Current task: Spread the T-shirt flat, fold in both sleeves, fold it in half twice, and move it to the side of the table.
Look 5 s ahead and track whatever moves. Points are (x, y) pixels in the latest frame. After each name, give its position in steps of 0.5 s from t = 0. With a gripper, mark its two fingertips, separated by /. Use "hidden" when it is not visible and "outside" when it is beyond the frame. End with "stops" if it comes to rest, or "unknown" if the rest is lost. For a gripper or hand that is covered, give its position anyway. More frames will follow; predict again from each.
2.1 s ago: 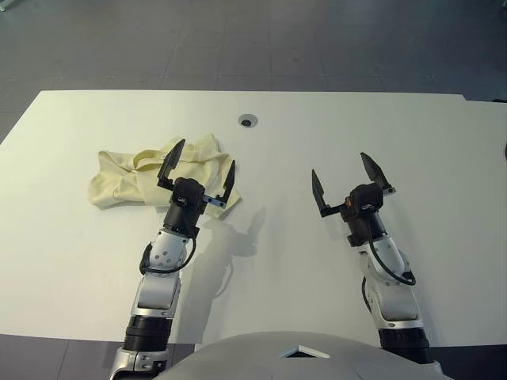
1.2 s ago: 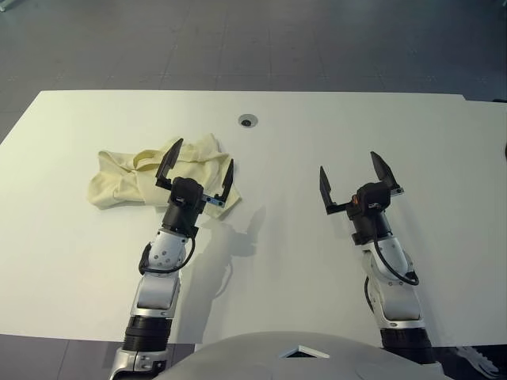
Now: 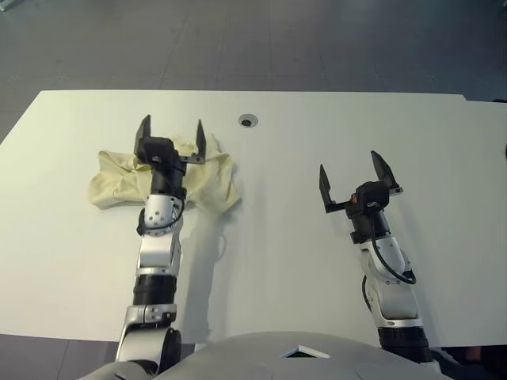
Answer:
pale yellow T-shirt: (168, 177) (168, 177) (170, 177) (180, 177) (219, 178) (269, 201) (299, 235) (296, 240) (293, 243) stops
left gripper: (150, 115)/(200, 120) (20, 93)/(82, 94) (52, 122)/(105, 136) (88, 144)/(133, 171) (147, 140)/(177, 173) (200, 160)/(223, 198) (231, 196)/(253, 241) (222, 198)/(242, 242) (218, 197)/(237, 241) (230, 190)/(253, 233) (241, 211)/(254, 255)
right gripper: (321, 164)/(372, 150) (331, 158)/(386, 147) (343, 146)/(403, 136) (355, 134)/(419, 124) (364, 122)/(430, 110) (363, 131)/(416, 127) (360, 130)/(414, 124) (358, 159)/(408, 146) (352, 189)/(397, 166) (334, 212)/(367, 178) (329, 218)/(350, 176)

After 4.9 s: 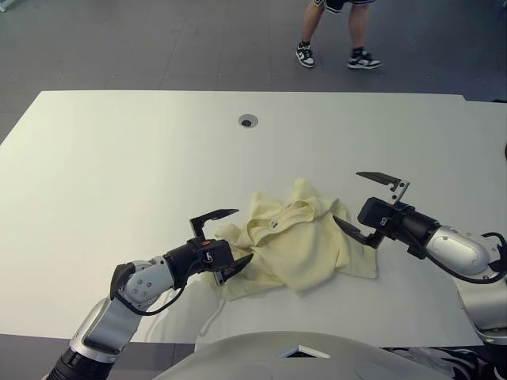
pale yellow T-shirt: (293, 243) (293, 243) (293, 243) (293, 243) (290, 237) (283, 157) (286, 84) (285, 49) (281, 31) (279, 8) (273, 20)
left gripper: (239, 210)/(253, 254) (246, 213)/(256, 255) (246, 213)/(252, 236) (248, 230)/(250, 235) (241, 200)/(243, 203) (225, 102)/(232, 103) (207, 25)/(217, 26) (184, 0)/(194, 0) (163, 0)/(172, 0) (151, 0)/(160, 0) (165, 0)/(174, 0)
right gripper: (332, 215)/(356, 173) (320, 224)/(333, 184) (318, 217)/(325, 191) (316, 211)/(317, 202) (325, 188)/(324, 183) (351, 112)/(354, 105) (376, 39)/(382, 34) (392, 0)/(398, 0) (401, 0)/(406, 0) (412, 0)/(417, 0) (392, 0)/(398, 0)

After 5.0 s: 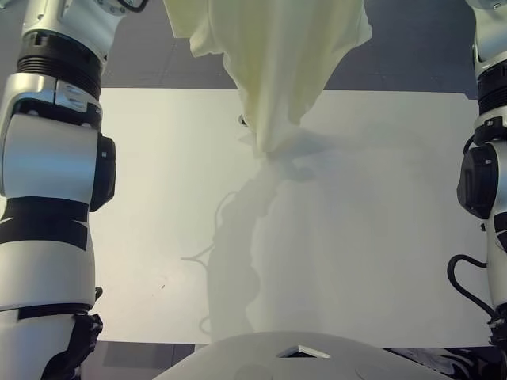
pale yellow T-shirt: (273, 20) (273, 51) (272, 133) (272, 185) (272, 216) (272, 218) (272, 218) (273, 224) (280, 256) (279, 267) (279, 267)
left gripper: (165, 0)/(174, 0) (201, 0)/(208, 0) (230, 150)/(233, 153) (243, 238)/(242, 243) (244, 281)/(242, 288) (253, 246)/(255, 273) (257, 191)/(264, 237) (236, 200)/(238, 242) (241, 233)/(236, 278) (245, 211)/(248, 259) (230, 146)/(255, 188)
right gripper: (392, 0)/(398, 0) (372, 0)/(377, 0) (342, 137)/(343, 133) (330, 227)/(329, 222) (332, 282)/(330, 275) (334, 268)/(333, 248) (330, 241)/(333, 208) (325, 235)/(329, 200) (340, 279)/(333, 234) (337, 279)/(335, 231) (325, 199)/(344, 152)

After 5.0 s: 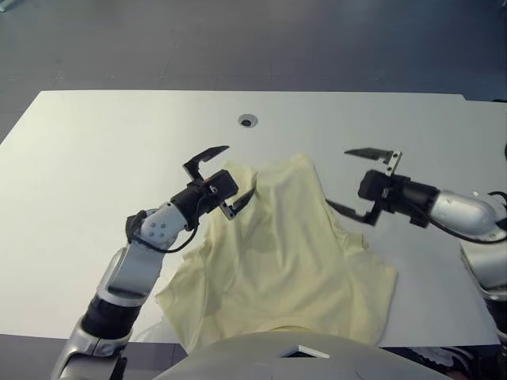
pale yellow T-shirt: (279, 267) (279, 267) (279, 266) (279, 263) (278, 252) (279, 249) (280, 245) (280, 245) (280, 242) (278, 240) (277, 239)
left gripper: (230, 146)/(255, 188) (216, 124)/(240, 160) (214, 132)/(236, 164) (210, 133)/(230, 166) (200, 119)/(221, 154) (200, 104)/(227, 135) (200, 89)/(233, 117) (212, 112)/(239, 139) (212, 123)/(237, 150) (211, 120)/(238, 146) (194, 63)/(231, 95)
right gripper: (325, 199)/(344, 152) (312, 167)/(334, 128) (302, 157)/(324, 124) (303, 159)/(323, 126) (320, 150)/(343, 120) (321, 139)/(349, 109) (323, 127)/(355, 99) (323, 140)/(353, 113) (332, 147)/(363, 122) (331, 138)/(366, 114) (332, 114)/(373, 90)

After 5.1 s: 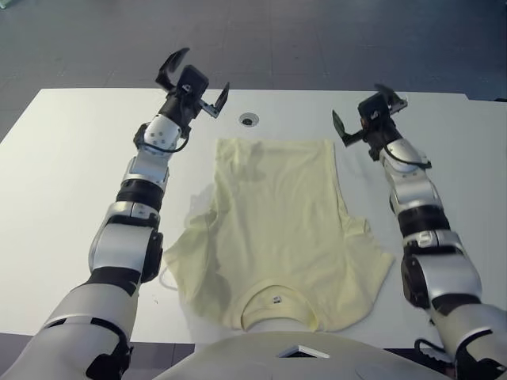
left gripper: (189, 48)/(229, 82) (159, 149)/(200, 178) (157, 188)/(185, 219) (162, 211)/(174, 247) (155, 221)/(159, 258) (155, 221)/(158, 258) (172, 222)/(172, 254) (175, 240)/(173, 255) (178, 251)/(176, 254) (185, 252)/(183, 255) (204, 250)/(203, 253)
right gripper: (333, 109)/(375, 85) (347, 151)/(393, 126) (350, 163)/(397, 137) (351, 169)/(398, 142) (349, 172)/(395, 145) (345, 175)/(390, 147) (345, 175)/(390, 147) (345, 175)/(390, 147) (345, 176)/(390, 148) (344, 177)/(388, 149) (341, 179)/(385, 151)

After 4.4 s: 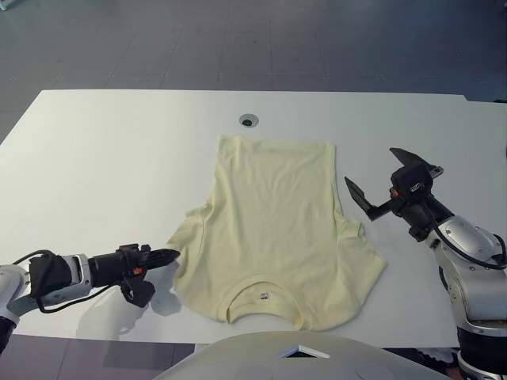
left gripper: (181, 253)/(179, 255) (200, 251)/(199, 253) (220, 249)/(219, 251) (239, 247)/(238, 249) (208, 212)/(215, 249) (205, 222)/(219, 263) (203, 225)/(218, 265) (206, 223)/(220, 263) (209, 222)/(222, 262) (212, 220)/(224, 260) (212, 219)/(225, 259)
right gripper: (345, 177)/(389, 149) (342, 179)/(385, 151) (339, 181)/(382, 153) (336, 183)/(378, 155) (366, 203)/(411, 177) (371, 245)/(404, 247) (369, 261)/(375, 263) (359, 250)/(364, 251) (348, 239)/(353, 239) (337, 228)/(342, 226) (297, 246)/(301, 243)

